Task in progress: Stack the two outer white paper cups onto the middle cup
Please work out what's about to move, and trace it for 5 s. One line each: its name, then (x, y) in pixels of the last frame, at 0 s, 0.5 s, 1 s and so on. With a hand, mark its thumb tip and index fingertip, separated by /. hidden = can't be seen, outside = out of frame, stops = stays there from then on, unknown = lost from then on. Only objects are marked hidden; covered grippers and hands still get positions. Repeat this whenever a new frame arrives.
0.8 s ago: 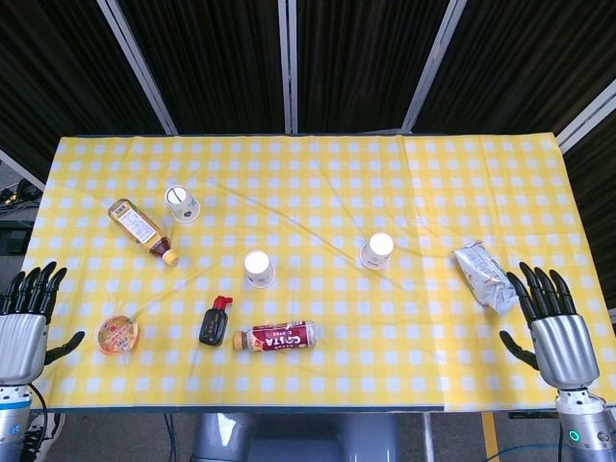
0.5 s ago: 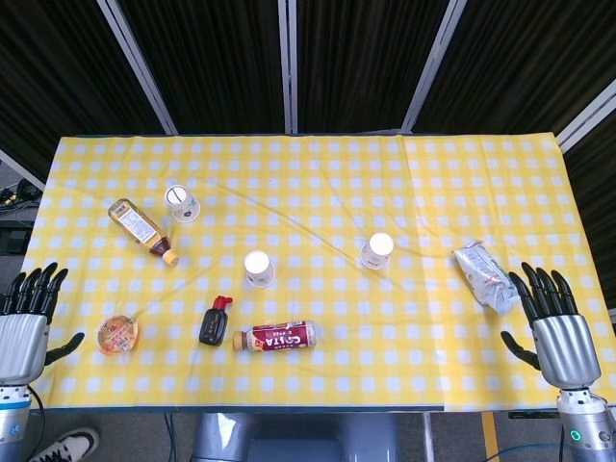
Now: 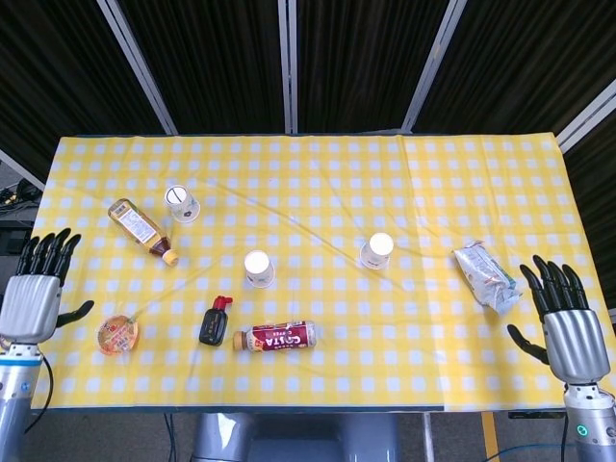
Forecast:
white paper cup with black line: (182, 204) (182, 204) (182, 204) (182, 204) (182, 204) (183, 206) (204, 199) (226, 223) (243, 251) (252, 259) (257, 264)
left robot hand: (92, 303)/(79, 236) (120, 252)/(117, 200) (148, 212)/(153, 173) (170, 213)/(176, 178) (178, 208)/(184, 178) (176, 211)/(182, 187) (195, 205)/(203, 180) (213, 230)/(228, 205) (228, 258)/(246, 235) (239, 265)/(258, 242) (223, 273)/(248, 219)
right robot hand: (509, 326)/(522, 267) (519, 321)/(534, 261) (529, 316)/(546, 256) (534, 315)/(554, 254) (537, 314)/(559, 253) (540, 314)/(562, 252) (539, 315)/(562, 253) (540, 314)/(564, 252) (541, 314)/(566, 252) (542, 314)/(567, 252) (539, 315)/(562, 254)

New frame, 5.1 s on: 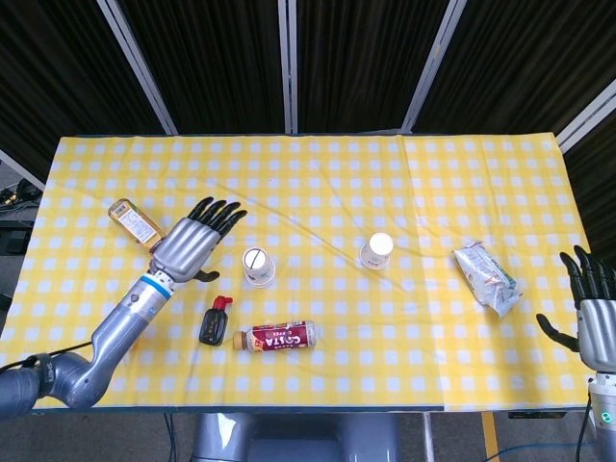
white paper cup: (376, 251) (376, 251) (376, 251) (376, 251) (376, 251) (376, 253) (364, 249) (316, 259) (286, 257) (270, 258) (260, 261)
left robot hand: (218, 274)/(245, 213) (158, 297)/(166, 232) (120, 309)/(115, 243) (120, 309)/(115, 242) (122, 309)/(117, 242) (122, 309)/(118, 241) (122, 309)/(118, 241) (122, 309)/(117, 241) (120, 307)/(115, 239) stops
right robot hand: (538, 316)/(561, 254) (482, 295)/(489, 246) (425, 276)/(419, 237) (390, 268)/(380, 229) (387, 264)/(377, 225) (387, 263)/(380, 232) (375, 259)/(369, 231) (331, 270)/(323, 240) (301, 267)/(292, 238) (284, 269)/(275, 240) (276, 267)/(258, 225)

